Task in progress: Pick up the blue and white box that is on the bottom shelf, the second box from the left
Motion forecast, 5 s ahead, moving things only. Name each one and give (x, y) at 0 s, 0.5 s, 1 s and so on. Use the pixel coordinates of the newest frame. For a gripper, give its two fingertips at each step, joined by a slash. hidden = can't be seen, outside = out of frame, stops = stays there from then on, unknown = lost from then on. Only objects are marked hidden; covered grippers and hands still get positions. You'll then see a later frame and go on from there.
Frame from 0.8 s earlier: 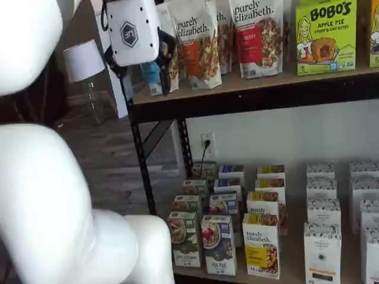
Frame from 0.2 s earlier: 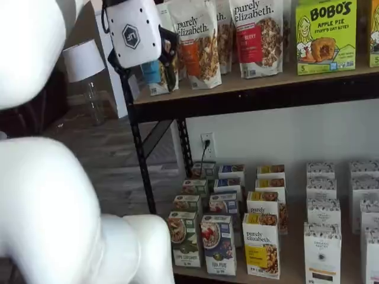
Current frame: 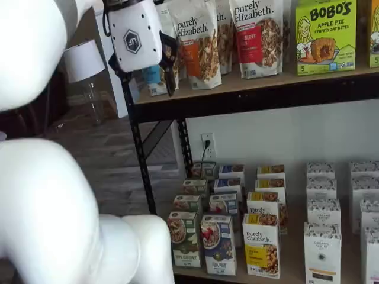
gripper: (137, 97)/(170, 90) (141, 109)/(174, 102) (147, 124)/(179, 119) (155, 140)/(186, 134) (160, 154)/(190, 149) (161, 169)/(190, 166) (161, 186)/(189, 185) (165, 199)/(192, 200) (170, 210)/(196, 211) (177, 215)/(202, 216) (182, 216)/(206, 218)

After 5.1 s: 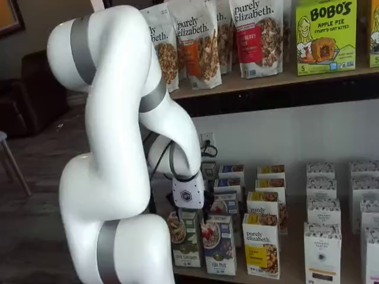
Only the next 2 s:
gripper: (182, 216)/(206, 218) (186, 217)/(210, 219) (187, 218)/(210, 220) (186, 221)/(208, 222) (187, 224)/(209, 225)

